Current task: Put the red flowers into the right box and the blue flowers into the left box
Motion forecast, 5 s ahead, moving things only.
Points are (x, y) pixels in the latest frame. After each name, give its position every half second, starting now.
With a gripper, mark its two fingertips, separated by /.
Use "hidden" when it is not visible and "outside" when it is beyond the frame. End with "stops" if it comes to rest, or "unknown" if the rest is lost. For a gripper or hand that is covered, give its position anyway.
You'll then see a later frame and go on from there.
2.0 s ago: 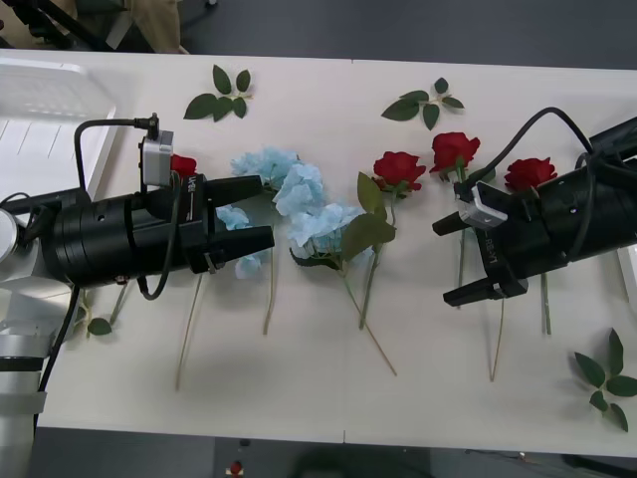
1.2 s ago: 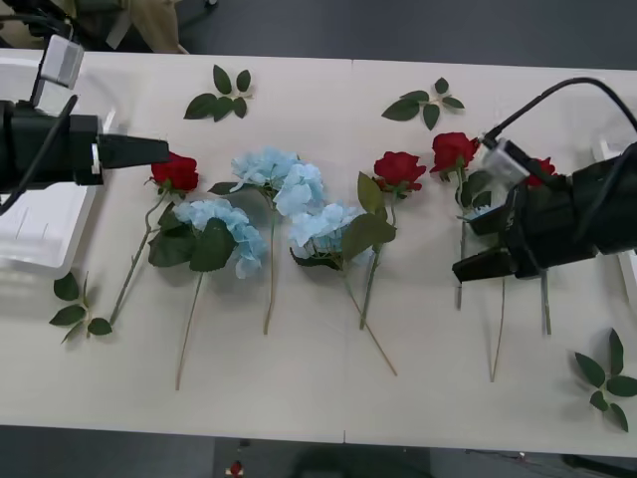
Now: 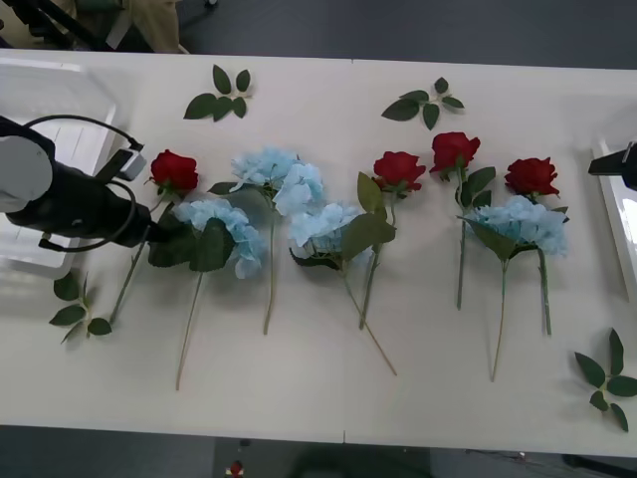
red rose: (159, 215) (159, 215) (161, 212) (149, 177) (189, 138) (271, 108) (346, 84) (396, 82) (446, 80) (441, 75) (441, 75)
red rose: (536, 219) (536, 219) (536, 219) (536, 219) (540, 219) (546, 218) (557, 207) (593, 151) (628, 96) hidden hidden
robot's left gripper: (168, 235)/(129, 221) (170, 238)/(133, 223) (163, 233)/(158, 231) (141, 206)/(140, 206) (177, 140)/(177, 140) (256, 108)/(256, 108) (370, 145)/(369, 145) (424, 136)/(423, 136) (460, 129)/(459, 129) (459, 115)/(458, 115) (459, 115)/(458, 115)
robot's right gripper: (596, 168)/outside (571, 179)/(620, 200) (541, 188)/(590, 203) (534, 200)/(582, 213) (512, 205)/(559, 217) (531, 207)/(553, 211) (549, 205)/(549, 205) (561, 177)/(562, 177) outside outside outside

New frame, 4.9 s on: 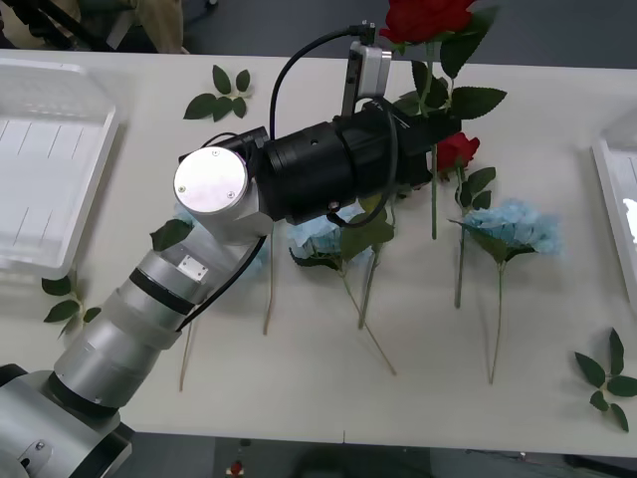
robot's right gripper: outside outside outside outside outside outside (583, 219)/(590, 191) (504, 226)/(508, 201) (475, 219)/(478, 190) (429, 220)/(433, 190) (383, 220)/(392, 189)

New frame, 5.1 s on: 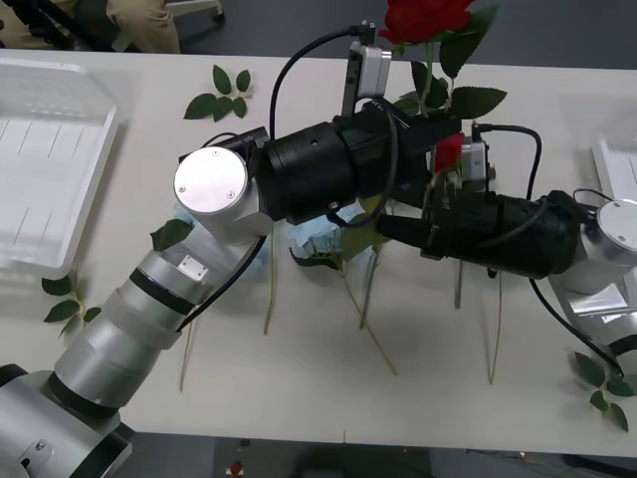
red rose: (441, 75) (447, 74) (454, 73) (458, 73) hidden hidden hidden hidden hidden (631, 174) (630, 175)
robot's left gripper: (459, 115)/(458, 115) (455, 114)/(454, 113) (462, 119)/(446, 109) (479, 129)/(433, 101) (479, 129)/(433, 101) (361, 151)/(336, 124) (232, 250)/(217, 222) (183, 309)/(163, 274) (207, 300)/(182, 263) (209, 321)/(184, 281) (217, 322)/(189, 287)
robot's right gripper: (372, 218)/(382, 189) (364, 209)/(368, 200) (367, 202)/(367, 201) (376, 195)/(376, 195) (514, 183)/(514, 182) (630, 188)/(631, 188) outside outside outside outside outside

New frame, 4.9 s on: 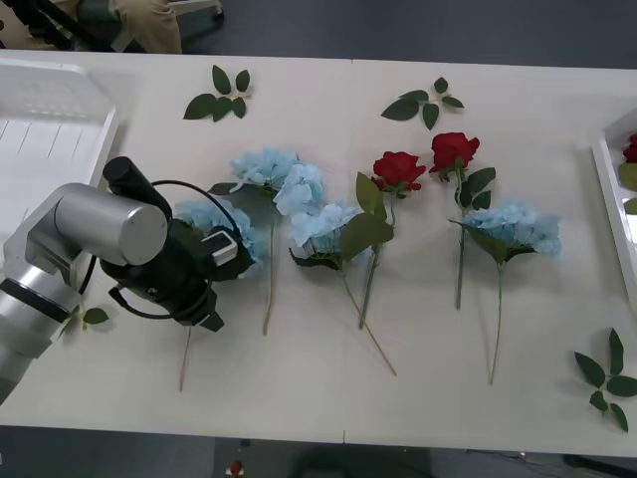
blue hydrangea: (210, 253) (212, 253) (212, 252) (206, 251) (178, 202) (89, 125) (7, 138) (6, 167) (11, 171) (12, 171) hidden
blue hydrangea: (509, 250) (509, 250) (509, 250) (509, 250) (509, 250) (509, 250) (509, 250) (506, 249) (498, 246) (496, 237) (521, 204)
robot's left gripper: (219, 324)/(191, 289) (215, 320)/(188, 281) (206, 307)/(191, 284) (186, 287)/(186, 287) (168, 257)/(168, 257) outside outside outside outside (150, 178)/(115, 146) (251, 218)/(217, 181)
robot's right gripper: outside (623, 230)/outside (584, 253)/(618, 250) (524, 266)/(558, 263) (508, 293)/(546, 284) (475, 293)/(511, 290) (481, 290)/(518, 287) (466, 287)/(503, 285) (466, 283)/(481, 281) (479, 277)/(479, 277) (509, 243)/(509, 243)

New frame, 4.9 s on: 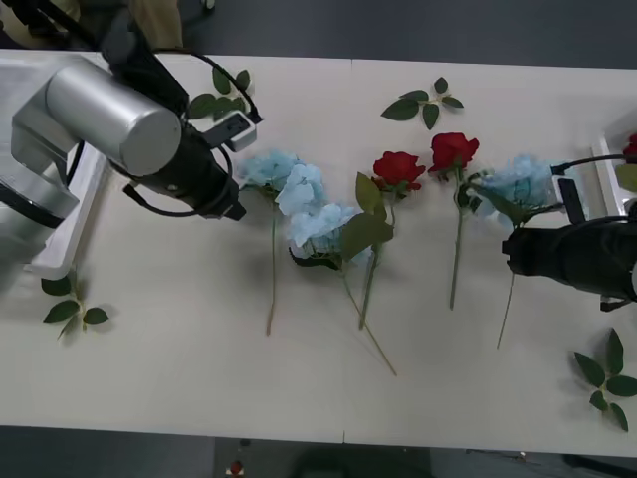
blue hydrangea: (521, 210) (524, 181) (522, 149) (502, 113) (490, 101) (494, 82) (460, 92) (439, 100) (451, 90) stops
robot's left gripper: (237, 210)/(203, 174) (284, 258)/(249, 221) (297, 257)/(261, 225) (260, 226)/(224, 193) (258, 226)/(244, 189) (321, 217)/(302, 173) (388, 214)/(363, 168) (400, 229)/(379, 184) (304, 198)/(291, 154) (351, 230)/(338, 186) (408, 237)/(384, 196)
robot's right gripper: (504, 247)/(505, 247) (516, 216)/(517, 216) (495, 201)/(495, 201) (456, 171)/(456, 171) (438, 155)/(438, 155) (431, 137)/(431, 137) (408, 154)/(408, 153) (372, 158)/(372, 158) (401, 145)/(401, 144) (405, 142)/(405, 142) (397, 147)/(397, 147)

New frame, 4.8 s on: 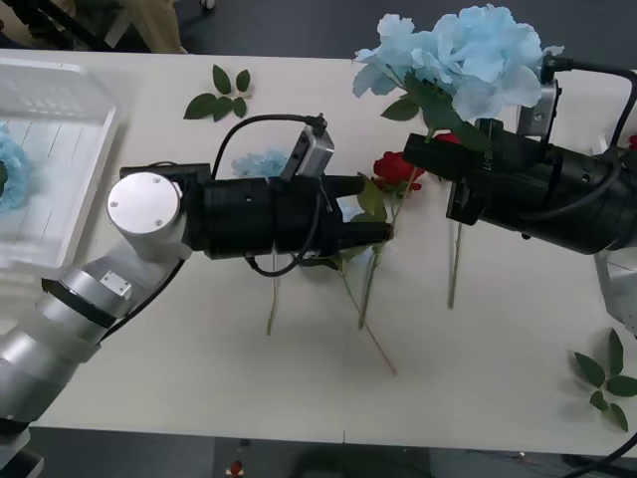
blue hydrangea: (455, 86) (452, 91) (449, 97) (388, 66) (201, 53) (68, 54) (50, 71) (45, 102) (43, 116) (50, 142) (50, 142)
robot's left gripper: (389, 228)/(367, 187) (410, 235)/(395, 209) (402, 217)/(402, 216) (374, 197)/(373, 197) (190, 184)/(189, 184) (45, 158)/(45, 157) outside outside outside outside (78, 143)/(60, 130)
robot's right gripper: (404, 143)/(404, 142) (394, 150)/(394, 149) (395, 148)/(395, 148) (387, 161)/(399, 124) (401, 154)/(415, 110) (472, 180)/(476, 163) (509, 154)/(523, 172) (504, 151)/(539, 169) (478, 173)/(522, 183) (455, 173)/(501, 178) (436, 182)/(479, 184)

